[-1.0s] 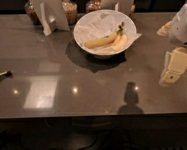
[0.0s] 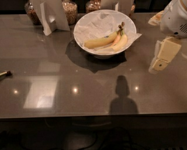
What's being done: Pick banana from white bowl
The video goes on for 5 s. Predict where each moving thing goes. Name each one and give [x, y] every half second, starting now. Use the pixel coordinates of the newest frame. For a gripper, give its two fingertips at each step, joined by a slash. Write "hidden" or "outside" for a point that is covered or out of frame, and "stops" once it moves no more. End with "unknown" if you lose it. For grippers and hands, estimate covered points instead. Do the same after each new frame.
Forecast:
robot gripper: [152, 72]/[150, 23] [142, 61]/[141, 13] [131, 52]/[131, 7] [121, 44]/[120, 3] [117, 41]/[115, 1] [114, 39]/[109, 3] [109, 39]/[104, 11] [107, 40]/[103, 24] [105, 46]/[101, 31] [102, 45]/[99, 31] [103, 46]/[100, 34]

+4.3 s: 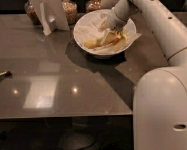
large yellow banana: [103, 40] [103, 40] [103, 40] [103, 39] [103, 37] [104, 34] [106, 30] [109, 26] [111, 21] [114, 15] [116, 11]
robot gripper: [102, 45]/[99, 30] [103, 45]/[100, 33] [103, 46]/[100, 35] [104, 46]/[101, 36] [104, 43]/[102, 34] [105, 40]/[102, 32] [106, 37]/[104, 28] [109, 33]/[105, 23] [111, 29]/[107, 18] [113, 24]/[110, 13] [115, 20]/[112, 9]

